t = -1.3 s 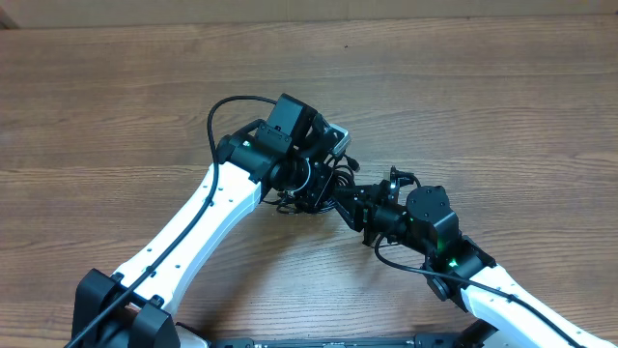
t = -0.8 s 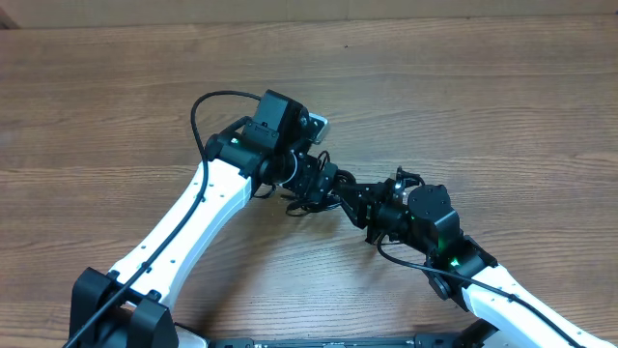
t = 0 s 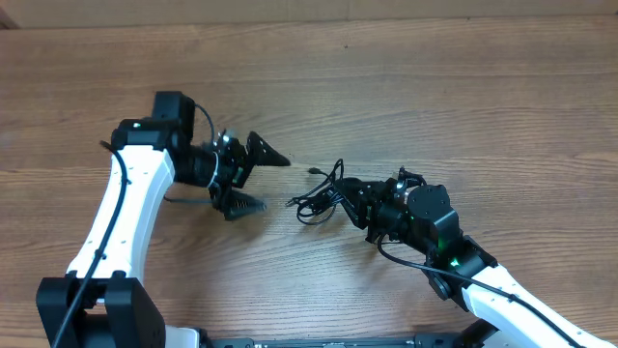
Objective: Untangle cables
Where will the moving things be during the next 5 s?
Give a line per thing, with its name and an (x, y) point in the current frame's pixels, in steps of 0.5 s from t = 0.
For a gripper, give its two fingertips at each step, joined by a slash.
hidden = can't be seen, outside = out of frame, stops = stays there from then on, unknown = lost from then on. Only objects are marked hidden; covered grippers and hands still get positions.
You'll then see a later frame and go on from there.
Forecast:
robot's left gripper: (266, 203)/(289, 163) (278, 223)/(300, 176) (285, 227)/(297, 194) (296, 215)/(305, 187) (304, 206)/(307, 196) (293, 199)/(293, 198) (281, 195)/(281, 195) (281, 195)/(281, 194) (289, 198)/(289, 198) (303, 203)/(303, 202) (271, 166)/(272, 166)
robot's right gripper: (336, 185)/(336, 189) (336, 186)/(336, 188) (337, 186)/(336, 188) (336, 186)/(336, 187) (335, 183)/(335, 184) (334, 201)/(335, 203) (348, 217)/(352, 229) (327, 220)/(338, 237) (324, 208)/(332, 217) (341, 199)/(341, 200) (368, 215)/(370, 217)

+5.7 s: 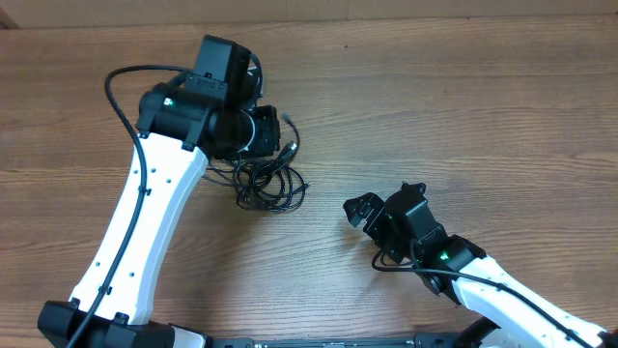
tangled black cable bundle: (267, 179) (267, 179) (267, 179) (267, 179) (272, 179) (275, 199) (302, 204) (334, 202) (358, 200) (349, 218) (337, 226)
robot's left gripper: (269, 142)/(275, 141) (220, 163)/(265, 145) (168, 159)/(215, 129) (189, 199)/(222, 162) (218, 184)/(218, 184) (255, 175)/(255, 175) (304, 170)/(304, 170) (311, 151)/(311, 151) (257, 140)/(257, 140) (227, 149)/(250, 135) (260, 162)/(292, 144)
robot's right gripper: (349, 205)/(377, 231) (360, 218)/(392, 242) (363, 217)/(395, 242) (363, 217)/(396, 242) (362, 216)/(394, 241) (321, 211)/(345, 231) (330, 206)/(338, 228) (351, 220)/(351, 220) (403, 223)/(403, 223) (364, 199)/(364, 199) (355, 204)/(364, 207)

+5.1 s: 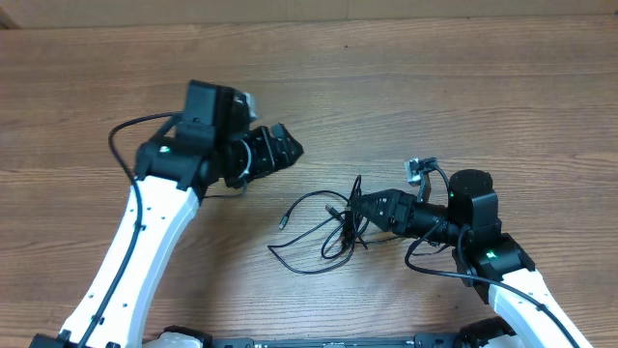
tangled black cable bundle: (334, 228) (334, 228) (334, 228) (334, 228) (334, 228) (341, 230) (343, 229) (333, 217) (328, 201) (336, 197) (351, 198)
robot's left gripper: (267, 165)/(301, 149) (289, 179)/(320, 179) (306, 197)/(325, 200) (327, 200)/(350, 206) (328, 209)/(346, 214) (338, 208)/(352, 212) (347, 215)/(347, 215) (339, 198)/(339, 198) (333, 179)/(334, 180) (338, 182)/(338, 182) (332, 175)/(333, 175)
robot's right gripper: (354, 202)/(366, 206) (363, 206)/(388, 222) (367, 205)/(394, 222) (367, 204)/(395, 222) (367, 204)/(395, 221) (368, 204)/(395, 221) (369, 202)/(395, 222) (364, 197)/(388, 217) (352, 199)/(373, 217) (339, 203)/(365, 212) (368, 206)/(368, 206)

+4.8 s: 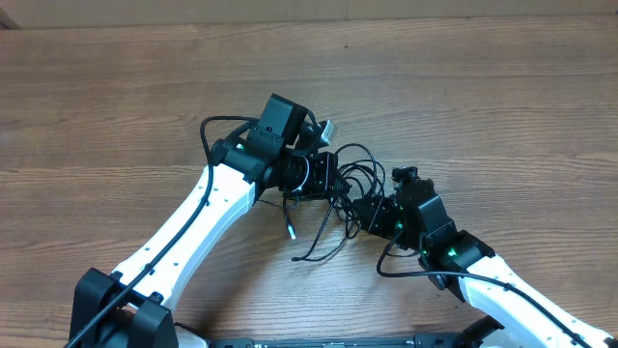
tangled black cable bundle: (342, 196) (366, 200) (365, 200) (365, 202) (365, 202) (365, 202) (365, 202) (364, 201) (358, 195) (361, 198) (364, 201)
robot's left gripper: (346, 187)/(346, 187) (286, 124)/(286, 124) (256, 113)/(263, 110) (251, 124)/(286, 112) (259, 127)/(298, 117) (286, 142)/(332, 141) (289, 174)/(333, 169) (304, 192)/(346, 188) (313, 183)/(354, 180) (313, 160)/(352, 157) (327, 168)/(353, 169)
robot's right gripper: (359, 204)/(359, 205) (383, 210)/(383, 210) (382, 208)/(385, 211) (367, 198)/(398, 222) (367, 197)/(398, 222) (367, 196)/(398, 220) (367, 196)/(398, 220) (366, 194)/(397, 218) (368, 200)/(369, 201) (378, 211)/(378, 211) (379, 214)/(379, 214)

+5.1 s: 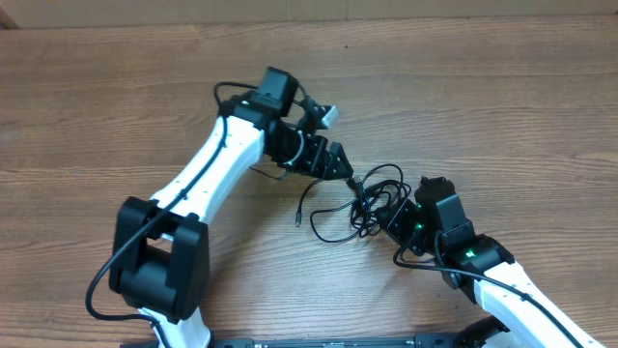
tangled black cable bundle: (365, 202) (364, 203) (364, 203) (363, 204) (317, 167) (359, 185) (354, 162) (355, 200) (368, 207) (385, 213) (390, 214)
robot's left gripper: (325, 168)/(351, 172) (342, 179)/(366, 193) (354, 180)/(372, 193) (340, 163)/(340, 163) (315, 93)/(315, 93) (335, 159)/(335, 160) (284, 127)/(293, 125) (266, 132)/(309, 120) (276, 137)/(320, 127) (299, 145)/(345, 140) (326, 162)/(374, 160)
robot's right gripper: (379, 214)/(379, 214) (379, 214)/(380, 214) (380, 215)/(380, 215) (385, 223)/(385, 223) (331, 199)/(331, 198) (377, 166)/(377, 166) (396, 163)/(396, 163) (372, 183)/(373, 186) (378, 184)/(394, 205) (404, 194)/(429, 225) (427, 192)/(457, 227)

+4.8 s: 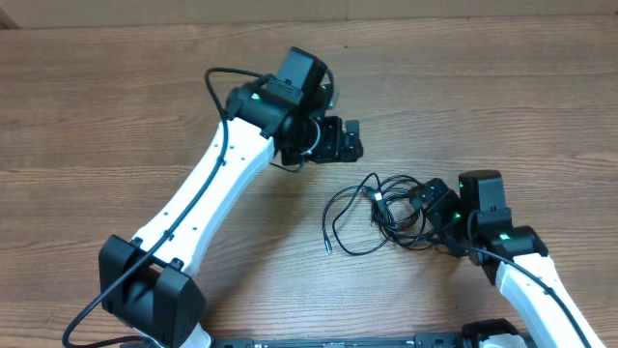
tangled black cable bundle: (388, 214) (394, 216) (395, 216) (396, 216) (396, 216) (397, 216) (398, 216) (398, 217) (386, 201) (356, 163) (334, 137)
robot's left gripper: (316, 155)/(361, 151) (344, 171)/(392, 186) (362, 183)/(401, 209) (381, 195)/(406, 216) (346, 124)/(386, 150) (387, 167)/(421, 192) (407, 190)/(441, 216) (408, 202)/(436, 221) (419, 223)/(419, 223) (377, 142)/(377, 142) (342, 108)/(343, 108)
robot's right gripper: (413, 193)/(440, 226) (437, 187)/(470, 225) (481, 181)/(509, 226) (480, 185)/(510, 229) (480, 185)/(510, 229) (482, 188)/(512, 232) (483, 191)/(514, 235) (483, 191)/(514, 236) (482, 192)/(513, 236) (455, 188)/(483, 230) (389, 164)/(415, 197)

